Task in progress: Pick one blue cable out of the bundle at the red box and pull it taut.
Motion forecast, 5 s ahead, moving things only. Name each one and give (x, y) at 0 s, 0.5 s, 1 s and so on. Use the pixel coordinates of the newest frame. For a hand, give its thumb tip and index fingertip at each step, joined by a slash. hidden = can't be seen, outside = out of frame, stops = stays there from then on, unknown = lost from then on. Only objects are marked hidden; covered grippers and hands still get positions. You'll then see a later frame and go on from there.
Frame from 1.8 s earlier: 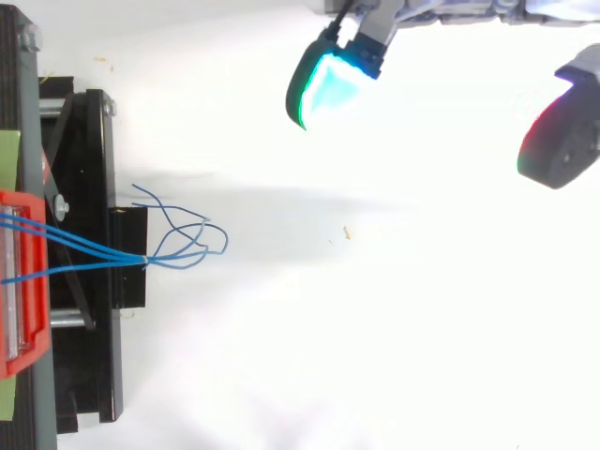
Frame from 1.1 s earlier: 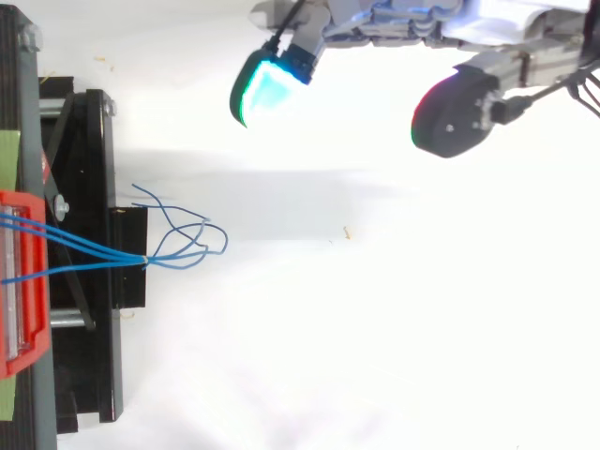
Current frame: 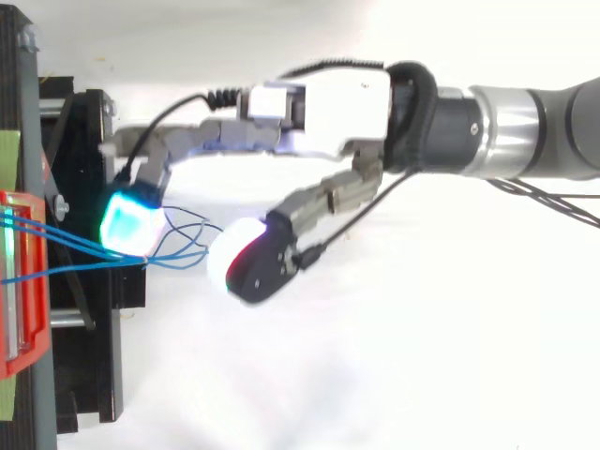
blue cable: (142, 262) (145, 260) (151, 251) (152, 258) (155, 267) (161, 270) (164, 274) (167, 272) (165, 271) (171, 273) (168, 278)
blue cable: (142, 261) (147, 260) (152, 251) (153, 256) (155, 266) (159, 268) (163, 271) (165, 269) (165, 268) (172, 269) (175, 280)
blue cable: (139, 257) (143, 257) (149, 248) (151, 253) (152, 262) (157, 264) (161, 268) (163, 266) (164, 265) (169, 267) (171, 279)
robot hand with glowing fingertips: (225, 285)/(126, 251) (218, 310)/(130, 272) (209, 308)/(141, 272) (194, 300)/(149, 281) (187, 300)/(151, 293) (200, 323)/(151, 300) (189, 324)/(152, 308) (179, 319)/(150, 307) (181, 321)/(154, 305) (181, 320)/(162, 302) (187, 332)/(154, 302)

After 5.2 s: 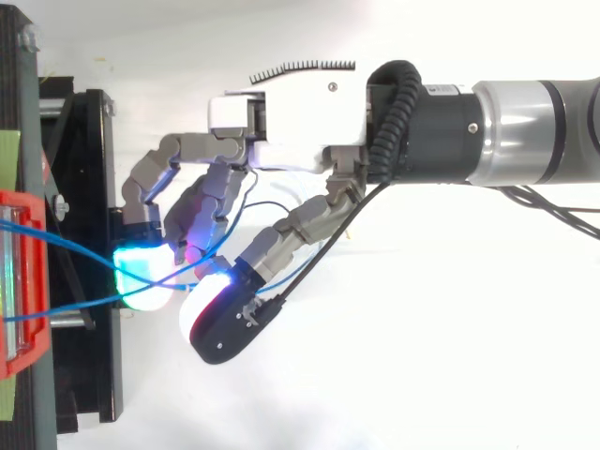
blue cable: (163, 280) (164, 277) (171, 280) (185, 273) (183, 263) (183, 257) stops
blue cable: (173, 286) (172, 266) (183, 268) (192, 260) (192, 262) (158, 327) (114, 352) (112, 384) (112, 369) (120, 373) (110, 367)
blue cable: (171, 285) (170, 264) (180, 265) (189, 256) (188, 256) (186, 247) (186, 243) stops
robot hand with glowing fingertips: (191, 342)/(146, 304) (169, 323)/(146, 304) (190, 336)/(155, 307) (199, 305)/(184, 295) (211, 312)/(195, 287) (220, 321)/(186, 284) (207, 308)/(184, 284) (229, 320)/(185, 284) (202, 297)/(185, 283) (203, 302)/(187, 283) (207, 302)/(183, 285)

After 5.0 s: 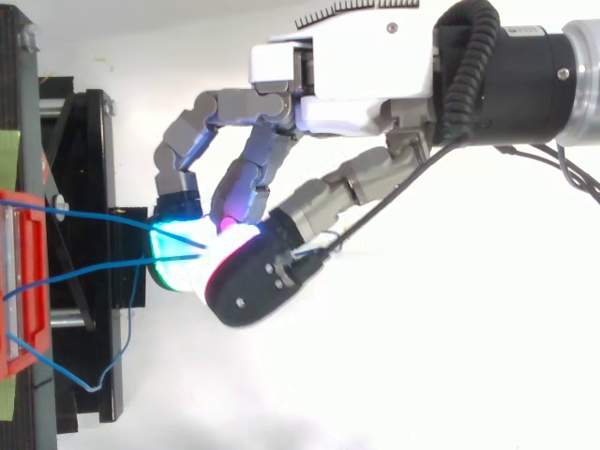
blue cable: (186, 240) (186, 236) (187, 259) (184, 235) (198, 242) (185, 238) (182, 247) (180, 257) (166, 279) (134, 319) (109, 351)
robot hand with glowing fingertips: (207, 302)/(183, 285) (198, 295)/(189, 282) (235, 330)/(187, 284) (194, 291)/(184, 284) (201, 300)/(188, 284) (193, 288)/(187, 285) (198, 295)/(189, 285) (203, 302)/(191, 285) (205, 303)/(191, 284) (200, 298)/(187, 283) (198, 293)/(185, 282)

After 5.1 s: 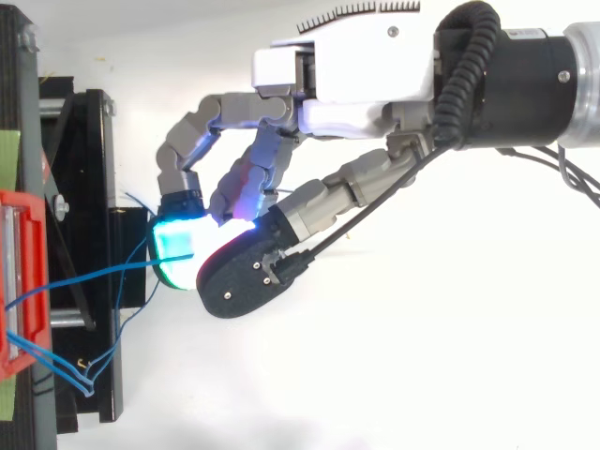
blue cable: (189, 256) (187, 253) (193, 256) (192, 258) (198, 264) (208, 273) (208, 269) (208, 263) (209, 258) (209, 260) (207, 254)
blue cable: (106, 363) (107, 360) (108, 359) (108, 359) (109, 356) stops
robot hand with glowing fingertips: (199, 293)/(187, 282) (193, 283)/(188, 280) (200, 291)/(192, 278) (193, 283)/(192, 278) (197, 286)/(200, 281) (207, 297)/(212, 285) (212, 302)/(214, 285) (211, 299)/(215, 280) (212, 296)/(218, 275) (218, 296)/(222, 275) (212, 288)/(222, 273)

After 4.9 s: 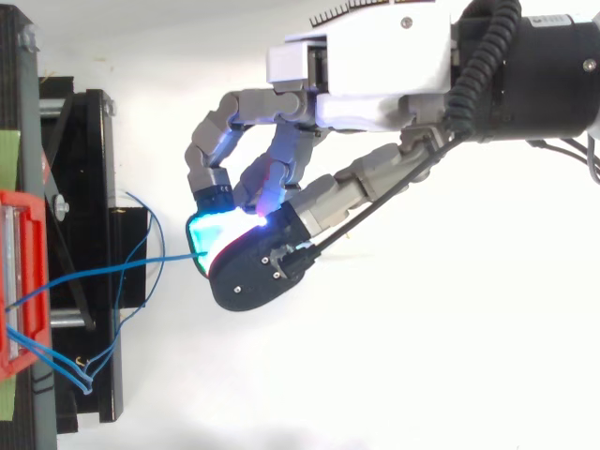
blue cable: (206, 254) (210, 256) (209, 252) (206, 246) (202, 241) (198, 235) (195, 227) stops
robot hand with glowing fingertips: (211, 287)/(222, 273) (217, 295)/(224, 274) (236, 290)/(239, 267) (257, 283)/(258, 260) (263, 279)/(260, 255) (255, 279)/(250, 255) (250, 272)/(249, 254) (255, 277)/(249, 255) (242, 259)/(246, 252) (241, 260)/(244, 252) (247, 263)/(247, 253)

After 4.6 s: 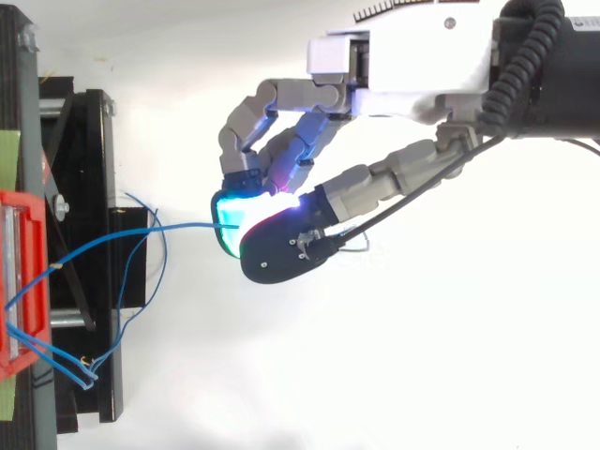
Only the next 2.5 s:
robot hand with glowing fingertips: (242, 262)/(244, 252) (248, 264)/(248, 254) (255, 266)/(253, 255) (258, 268)/(253, 256) (249, 268)/(240, 256) (249, 266)/(240, 254)

